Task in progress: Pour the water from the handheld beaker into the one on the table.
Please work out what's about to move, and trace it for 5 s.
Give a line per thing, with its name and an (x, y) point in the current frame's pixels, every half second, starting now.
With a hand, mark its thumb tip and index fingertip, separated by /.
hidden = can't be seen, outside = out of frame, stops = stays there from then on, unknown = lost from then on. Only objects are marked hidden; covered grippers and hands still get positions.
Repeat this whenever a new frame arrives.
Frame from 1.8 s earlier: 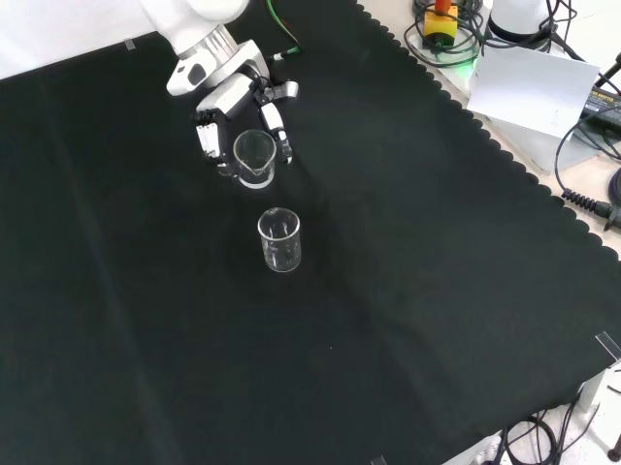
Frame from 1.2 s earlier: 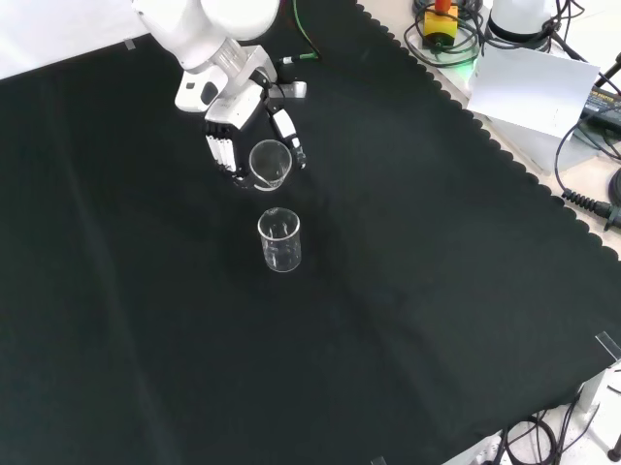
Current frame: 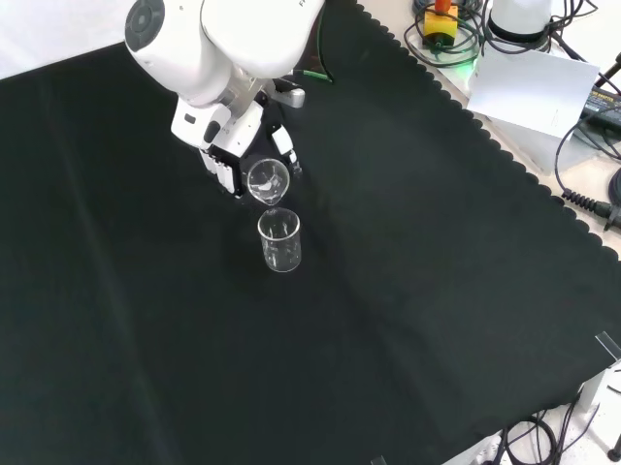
clear glass beaker: (266, 177) (267, 177) (270, 178) (273, 180) (274, 182) (275, 183) (276, 185) (277, 186) (278, 186) (279, 187) (278, 182)
five-fingered robot hand: (298, 172)/(241, 196) (300, 171)/(242, 197) (302, 172)/(244, 199) (305, 173)/(247, 201) (306, 175)/(248, 205) (306, 176)/(249, 207) (306, 177)/(249, 209) (307, 178)/(249, 210) (308, 179)/(251, 211) (308, 179)/(252, 212) (306, 174)/(250, 206)

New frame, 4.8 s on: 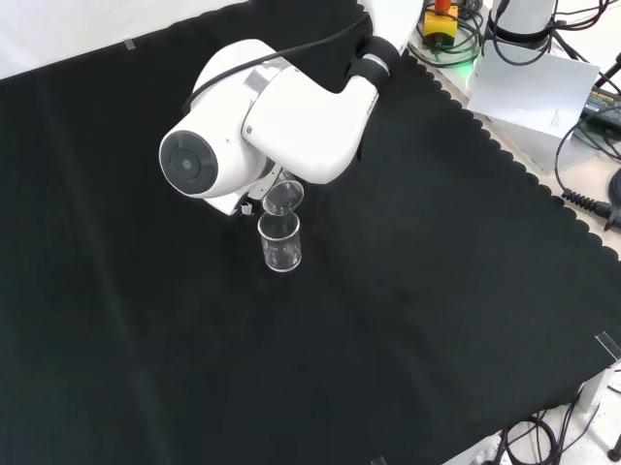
five-fingered robot hand: (309, 179)/(252, 212) (304, 171)/(248, 202) (303, 170)/(247, 201) (304, 171)/(249, 202) (305, 174)/(250, 206) (307, 176)/(252, 208) (308, 177)/(252, 209) (308, 177)/(253, 210) (309, 176)/(254, 209) stops

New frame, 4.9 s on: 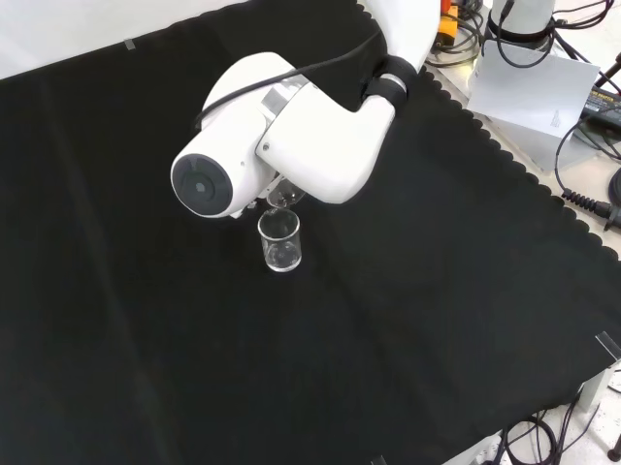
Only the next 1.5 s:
clear glass beaker: (281, 181) (278, 177) (274, 177) (263, 175)
five-fingered robot hand: (310, 174)/(255, 205) (308, 171)/(250, 201) (306, 169)/(245, 200) (296, 168)/(238, 196)

